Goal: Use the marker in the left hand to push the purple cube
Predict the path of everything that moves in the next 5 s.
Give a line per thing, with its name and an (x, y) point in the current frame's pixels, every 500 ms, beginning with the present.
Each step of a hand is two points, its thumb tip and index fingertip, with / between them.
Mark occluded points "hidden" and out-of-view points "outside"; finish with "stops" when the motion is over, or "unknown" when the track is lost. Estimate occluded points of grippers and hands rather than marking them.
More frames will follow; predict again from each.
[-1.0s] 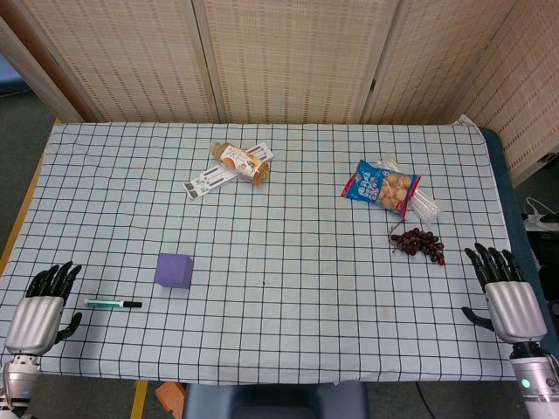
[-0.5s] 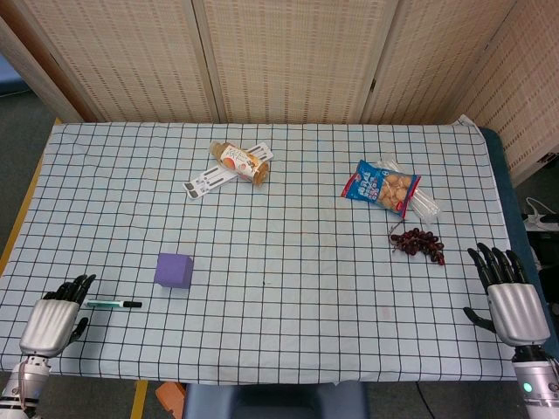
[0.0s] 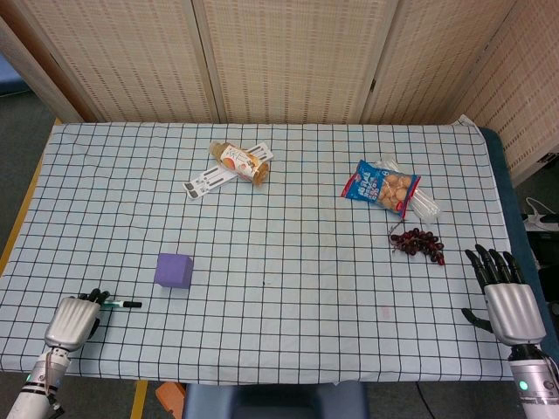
green and white marker with black cap: (114, 304) (113, 304) (113, 302) (112, 288) (114, 271) (128, 265) (146, 265) (171, 270) (194, 278) (213, 291) (229, 297)
purple cube: (174, 271) (174, 271) (174, 271) (174, 271) (174, 271) (174, 271) (188, 274) (213, 283) (235, 293) (255, 303) (270, 306)
left hand: (98, 319)/(108, 293) (105, 313)/(114, 294) (105, 306)/(113, 290) (104, 293)/(111, 277) (107, 275)/(114, 259) (120, 269)/(127, 253) (140, 270)/(147, 253) (165, 274)/(173, 259) (188, 282)/(197, 268) (206, 294)/(215, 280) (223, 300)/(231, 286)
right hand: (463, 310)/(466, 251) (462, 311)/(465, 251) (463, 313)/(465, 253) (463, 314)/(466, 254) (465, 313)/(468, 254) (468, 313)/(471, 253) (469, 315)/(474, 254) (471, 316)/(475, 255) (471, 319)/(475, 258) (467, 324)/(472, 262) (471, 326)/(476, 263)

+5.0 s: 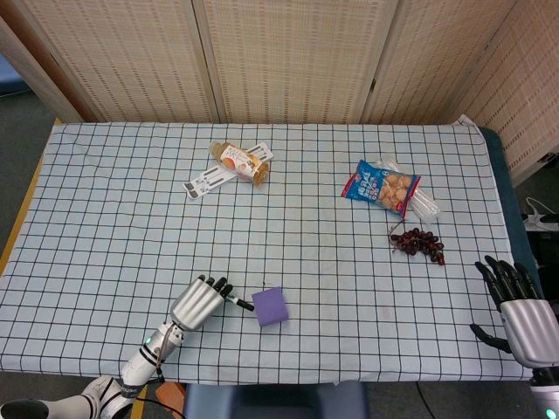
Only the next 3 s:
green and white marker with black cap: (229, 297) (248, 299) (270, 302) (277, 302) (192, 294) (152, 293) (155, 287)
purple cube: (270, 306) (289, 307) (307, 306) (314, 305) stops
left hand: (223, 300)/(231, 286) (242, 303)/(252, 289) (264, 305)/(273, 291) (269, 305)/(279, 291) (185, 298)/(194, 283) (143, 303)/(154, 281) (142, 306)/(158, 274)
right hand: (471, 326)/(476, 263) (473, 325)/(480, 262) (480, 325)/(488, 261) (480, 324)/(489, 260) (476, 322)/(483, 260) stops

